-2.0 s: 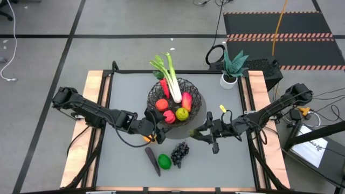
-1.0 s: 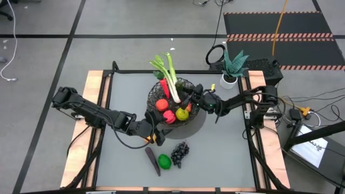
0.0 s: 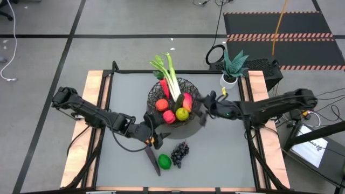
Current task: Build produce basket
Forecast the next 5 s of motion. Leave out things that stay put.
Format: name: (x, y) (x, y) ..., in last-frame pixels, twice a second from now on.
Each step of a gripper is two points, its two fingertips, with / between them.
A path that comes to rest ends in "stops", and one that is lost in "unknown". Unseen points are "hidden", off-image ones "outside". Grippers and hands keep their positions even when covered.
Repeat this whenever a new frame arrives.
orange mango: (149, 137) (149, 137) (149, 137) (151, 137) (160, 137) (168, 136) (173, 130) (173, 130) (173, 130) (174, 125) (177, 117)
robot's left gripper: (166, 123)/(171, 133) (166, 141)/(168, 155) (149, 135)/(154, 149) (149, 130)/(152, 143) (152, 134)/(154, 142) (170, 129)/(171, 140) (175, 124)/(175, 134) (175, 125)/(174, 135) (175, 124)/(175, 135) (174, 120)/(178, 130) (175, 114)/(180, 122)
robot's right gripper: (191, 109)/(195, 100) (205, 135)/(204, 125) (205, 136)/(204, 126) (206, 136)/(204, 126) (206, 136)/(204, 126) (205, 136)/(204, 126) (205, 136)/(204, 126) (205, 136)/(203, 126) (205, 136)/(203, 126) (204, 134)/(203, 124) (203, 134)/(202, 124)

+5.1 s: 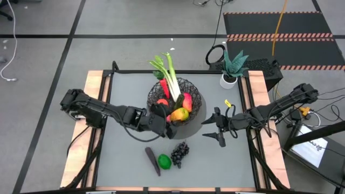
orange mango: (177, 115) (176, 108) (176, 103) (173, 101) (171, 98) (171, 102) (172, 105) stops
robot's left gripper: (175, 112)/(180, 120) (174, 101)/(180, 108) (173, 100)/(179, 108) (171, 97)/(177, 105) (167, 94)/(173, 100) (167, 91)/(176, 100) (170, 93)/(177, 102) (171, 100)/(176, 109) (171, 111)/(176, 121) (171, 114)/(175, 124) (171, 115)/(175, 125)
robot's right gripper: (202, 134)/(202, 124) (201, 139)/(199, 129) (201, 139)/(199, 129) (201, 139)/(200, 129) (201, 139)/(200, 129) (200, 139)/(199, 129) (189, 152)/(187, 141) (176, 169)/(175, 157) (162, 169)/(164, 154) stops

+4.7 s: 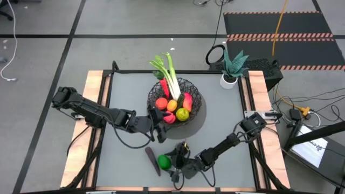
green lime: (164, 162) (166, 162) (170, 162) (187, 158) (205, 143) (210, 133) (210, 134) (211, 137) (211, 137) (209, 133) (204, 121)
robot's right gripper: (162, 168)/(165, 155) (163, 167)/(165, 156) (167, 168)/(168, 156) (187, 165)/(187, 152) (208, 145)/(205, 135) (212, 137)/(209, 126) (212, 141)/(210, 128) (212, 144)/(212, 131) (212, 145)/(212, 131) (214, 144)/(211, 131) (211, 133)/(209, 123)

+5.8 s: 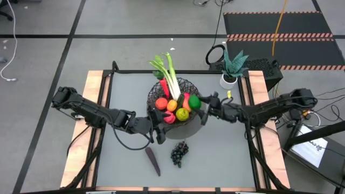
purple eggplant: (153, 160) (153, 160) (153, 160) (153, 160) (152, 161) (153, 157) (157, 147) (160, 137) (165, 133) (167, 133) (168, 129)
robot's left gripper: (171, 115)/(175, 126) (171, 112)/(175, 121) (162, 131)/(167, 140) (150, 157)/(158, 161) (146, 157)/(155, 158) (151, 152)/(156, 154) (157, 149)/(161, 152) (162, 133)/(164, 138) (168, 128)/(169, 135) (169, 129)/(168, 134) (170, 125)/(169, 131)
robot's right gripper: (192, 106)/(196, 98) (190, 105)/(195, 95) (198, 132)/(196, 119) (202, 130)/(201, 117) stops

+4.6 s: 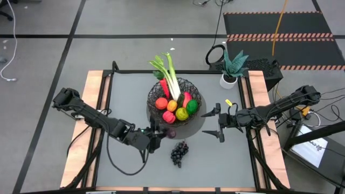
purple eggplant: (167, 133) (168, 128) (172, 121) (174, 117) (173, 113) (171, 106) (167, 102) (162, 100) stops
robot's left gripper: (169, 128)/(168, 134) (170, 124)/(169, 129) (174, 117)/(176, 123) (175, 114)/(178, 118) (171, 101)/(175, 105) (170, 94)/(175, 96) (166, 90)/(176, 95) (164, 95)/(172, 102) (163, 102)/(169, 109) (163, 109)/(169, 117) (163, 113)/(168, 121)
robot's right gripper: (202, 131)/(201, 117) (202, 130)/(201, 117) (202, 130)/(201, 117) (202, 130)/(201, 117) (202, 130)/(201, 117) (202, 131)/(201, 117) (203, 131)/(202, 118) (202, 133)/(202, 121) (193, 151)/(192, 138) (187, 151)/(185, 138) (185, 149)/(183, 137)

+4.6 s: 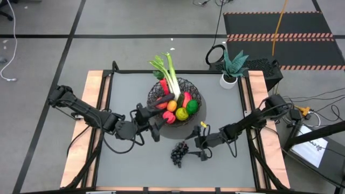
dark grape bunch: (180, 154) (180, 154) (180, 154) (179, 154) (179, 153) (188, 147) (199, 147) (206, 150) (209, 145) (211, 141) (210, 141)
robot's left gripper: (163, 110)/(169, 118) (163, 114)/(168, 122) stops
robot's right gripper: (187, 152)/(185, 140) (185, 150)/(183, 138) (184, 148)/(182, 140) (182, 147)/(181, 141) (182, 145)/(182, 145) (189, 147)/(189, 147) (203, 146)/(203, 146) (210, 149)/(210, 149) (212, 149)/(212, 149) (214, 144)/(214, 144) (214, 142)/(214, 142)

